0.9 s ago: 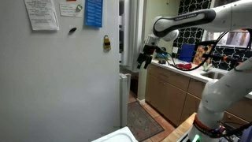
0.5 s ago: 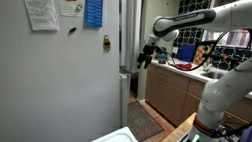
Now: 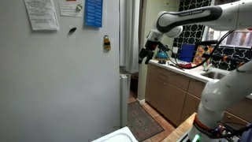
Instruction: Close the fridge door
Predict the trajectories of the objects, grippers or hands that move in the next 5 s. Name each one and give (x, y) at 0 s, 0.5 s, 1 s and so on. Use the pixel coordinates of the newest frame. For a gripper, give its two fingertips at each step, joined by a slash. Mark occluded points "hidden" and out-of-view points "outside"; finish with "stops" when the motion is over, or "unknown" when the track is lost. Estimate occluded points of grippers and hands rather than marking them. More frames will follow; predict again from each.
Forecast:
gripper: (146, 64)/(140, 64) (149, 59)/(143, 59) (149, 56)/(145, 56) (148, 49)/(148, 49) (142, 48)/(145, 48) (138, 46)/(143, 47) (137, 45)/(142, 46) (136, 42)/(142, 45) (133, 42)/(139, 44) (131, 43)/(137, 45) (128, 44)/(135, 45)

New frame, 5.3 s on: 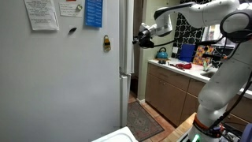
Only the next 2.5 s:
gripper: (126, 43)/(133, 44) (122, 42)/(127, 43) (122, 41)/(129, 41) (131, 38)/(137, 38) (144, 36)/(149, 33) (156, 38)/(161, 34)

